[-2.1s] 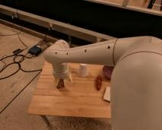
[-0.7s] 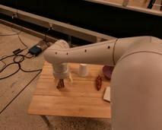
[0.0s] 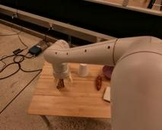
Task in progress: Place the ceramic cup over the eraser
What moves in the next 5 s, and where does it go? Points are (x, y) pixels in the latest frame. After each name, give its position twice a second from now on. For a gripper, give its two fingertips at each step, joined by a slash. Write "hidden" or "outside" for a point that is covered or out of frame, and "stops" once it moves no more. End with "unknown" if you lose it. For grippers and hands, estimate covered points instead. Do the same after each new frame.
white cup: (84, 69) (84, 69) (84, 69) (84, 69) (84, 69) (84, 69) (84, 68) (84, 68) (83, 69) (82, 68) (80, 67)
robot's right gripper: (56, 87)/(72, 85) (57, 87)/(72, 85) (63, 80)/(78, 79) (71, 72)/(85, 71) (75, 69)/(88, 68) (77, 66)/(90, 66) (77, 67)/(89, 66) (77, 67)/(89, 66) (81, 66)/(84, 66) (82, 66)/(83, 66) (80, 65)/(81, 64)

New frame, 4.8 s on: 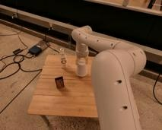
white cup: (82, 68) (78, 66) (73, 67) (68, 72) (62, 74) (60, 76) (59, 77) (60, 78) (61, 80) (61, 82) (61, 82)
robot's right gripper: (81, 65)/(82, 65) (77, 63)/(78, 63) (71, 65)/(72, 64) (66, 69)/(68, 69) (61, 71)/(62, 71) (58, 72)/(59, 72) (57, 74)/(58, 73) (59, 75)/(60, 74) (60, 76)/(61, 76) (59, 79)/(60, 79) (55, 82)/(64, 77)

